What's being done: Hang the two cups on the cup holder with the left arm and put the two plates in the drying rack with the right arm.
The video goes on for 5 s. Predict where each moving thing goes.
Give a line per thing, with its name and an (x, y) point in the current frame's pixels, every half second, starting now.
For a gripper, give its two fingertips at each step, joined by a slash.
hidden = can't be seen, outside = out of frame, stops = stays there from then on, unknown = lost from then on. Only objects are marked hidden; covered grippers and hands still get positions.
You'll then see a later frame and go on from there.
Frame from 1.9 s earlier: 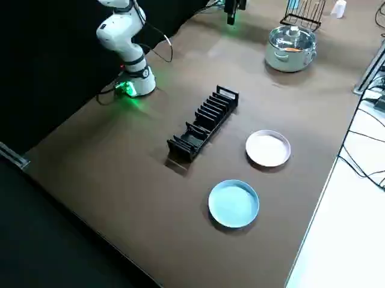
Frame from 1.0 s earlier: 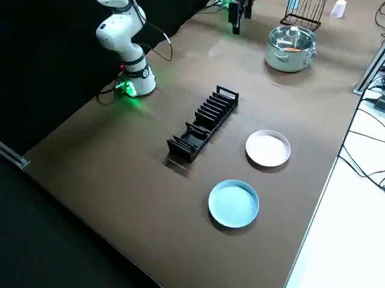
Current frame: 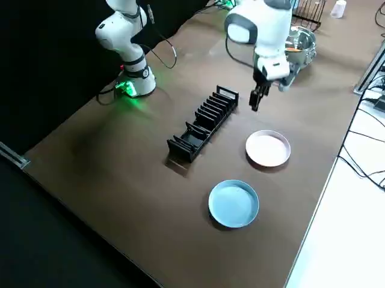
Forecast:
light blue plate: (233, 203) (233, 203) (233, 203) (233, 203) (233, 203) (233, 203) (232, 181) (231, 156) (226, 135) (208, 125) (195, 122)
light blue cup: (293, 2) (293, 2) (293, 2) (293, 2) (293, 2) hidden hidden hidden hidden hidden (310, 2)
robot's left gripper: outside outside (293, 0)/outside (293, 1)/outside outside outside outside outside outside outside outside
robot's right gripper: (255, 110)/(264, 96) (259, 135)/(268, 123) (226, 188)/(237, 175) (217, 215)/(227, 205) (208, 222)/(218, 213) (212, 220)/(217, 215) (218, 217)/(219, 216) (223, 186)/(224, 186) (223, 132)/(223, 131) (209, 123)/(209, 122) (205, 130)/(205, 130)

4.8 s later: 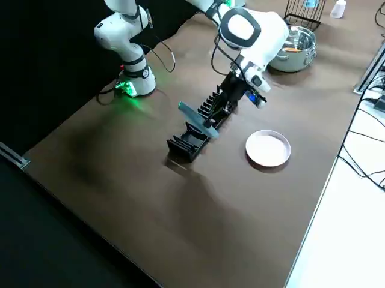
light blue plate: (198, 119) (192, 125) (191, 126) (191, 127) (189, 133) (187, 137) stops
pale pink plate: (268, 148) (268, 148) (268, 148) (268, 148) (268, 148) (268, 148) (268, 148) (268, 148) (271, 145) (273, 143) (263, 136)
pale pink cup: (339, 8) (339, 8) (339, 8) (339, 8) (339, 8) (339, 7) (339, 4) (339, 1) (332, 0) (325, 0) (321, 1)
robot's left gripper: outside outside outside (338, 6)/outside (341, 6)/outside (341, 6)/outside (342, 5)/(344, 0) outside outside outside outside
robot's right gripper: (207, 126)/(207, 125) (201, 131)/(201, 131) (199, 130)/(199, 129) (204, 129)/(203, 129) (204, 135)/(203, 133) (215, 135)/(213, 132) (243, 137)/(245, 132) (246, 155)/(251, 149) (251, 161)/(256, 158) (259, 159)/(259, 159) (261, 139)/(261, 139)

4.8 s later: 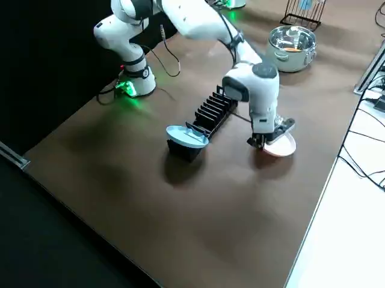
pale pink plate: (275, 141) (246, 129) (217, 116) (206, 112) (199, 109) (200, 112) (203, 116) (200, 120) (198, 123) stops
robot's right gripper: (261, 149)/(262, 148) (249, 124)/(249, 123) (215, 119)/(215, 119) (203, 113)/(203, 113) (203, 108)/(203, 108) (205, 107)/(205, 107) (210, 115)/(210, 115) (211, 116)/(211, 116) (216, 116)/(215, 116) (235, 101)/(236, 99) (249, 74)/(253, 70)

